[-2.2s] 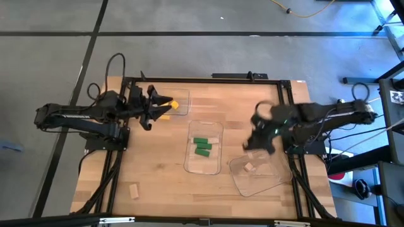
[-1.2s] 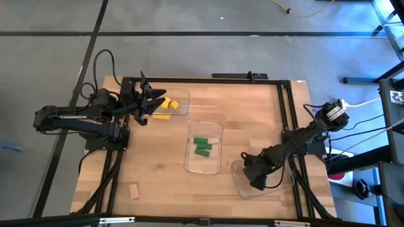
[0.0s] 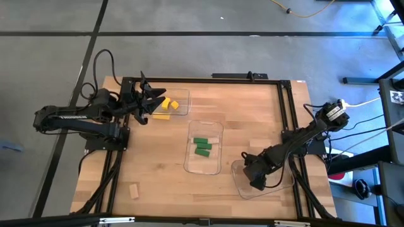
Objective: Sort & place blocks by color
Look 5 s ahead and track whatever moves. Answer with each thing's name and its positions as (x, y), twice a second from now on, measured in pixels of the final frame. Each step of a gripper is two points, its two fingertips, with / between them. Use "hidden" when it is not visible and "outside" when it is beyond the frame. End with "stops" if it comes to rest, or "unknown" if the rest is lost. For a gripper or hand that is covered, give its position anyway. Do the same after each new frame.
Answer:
robot's left gripper: (166, 90)/(165, 97) (166, 90)/(165, 97) (166, 91)/(166, 98) (174, 103)/(174, 109) (174, 105)/(174, 111) (158, 154)/(154, 161) (138, 188)/(131, 196) (137, 192)/(129, 198) (139, 189)/(130, 194) (141, 186)/(134, 191) (144, 180)/(141, 184)
robot's right gripper: (258, 178)/(262, 169) (252, 180)/(253, 170) (210, 122)/(210, 113) (220, 114)/(218, 103) (220, 114)/(218, 103) (220, 114)/(218, 104) (219, 117)/(218, 108) stops

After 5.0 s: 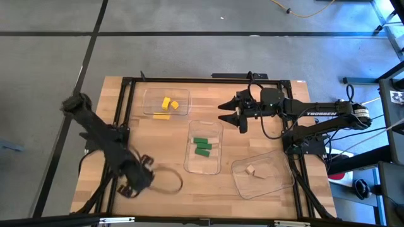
plain wooden block: hidden hidden (180, 116) (191, 118) (201, 120) (205, 122) (210, 122) (232, 126) (239, 127) hidden hidden
robot's left gripper: (144, 180)/(141, 184) (176, 119)/(177, 123) (180, 114)/(180, 118) (183, 114)/(184, 118) (205, 121)/(205, 125) (208, 123)/(208, 127) (208, 122)/(207, 129) (179, 106)/(179, 115) (169, 105)/(170, 113) stops
robot's right gripper: (218, 117)/(218, 108) (218, 116)/(218, 106) (218, 116)/(218, 106) (217, 116)/(218, 107) (202, 126)/(201, 117) (202, 128)/(201, 119) (202, 126)/(202, 121) (229, 130)/(229, 125) (237, 128)/(237, 124) (243, 171)/(243, 166) (256, 186)/(258, 181)

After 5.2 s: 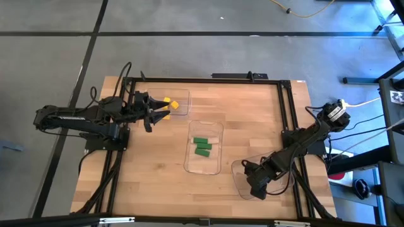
robot's left gripper: (169, 104)/(170, 111) (169, 103)/(170, 111) (169, 106)/(170, 114) (170, 107)/(170, 115) (170, 107)/(169, 116) (169, 106)/(170, 116) (163, 112)/(163, 113) (159, 119)/(159, 119) (158, 122)/(158, 122) (160, 126)/(160, 126) (160, 127)/(160, 127)
robot's right gripper: (257, 186)/(258, 181) (259, 189)/(261, 181) (249, 173)/(250, 165) (230, 129)/(232, 121) (231, 123)/(229, 114) (230, 123)/(229, 114) (230, 123)/(229, 114) (230, 123)/(229, 114) (230, 123)/(229, 114) (230, 120)/(229, 112) (243, 119)/(243, 116)

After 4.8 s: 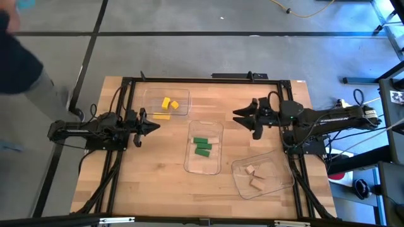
robot's right gripper: (233, 118)/(232, 112) (255, 125)/(255, 125) (257, 129)/(257, 129) (253, 134)/(253, 134) stops

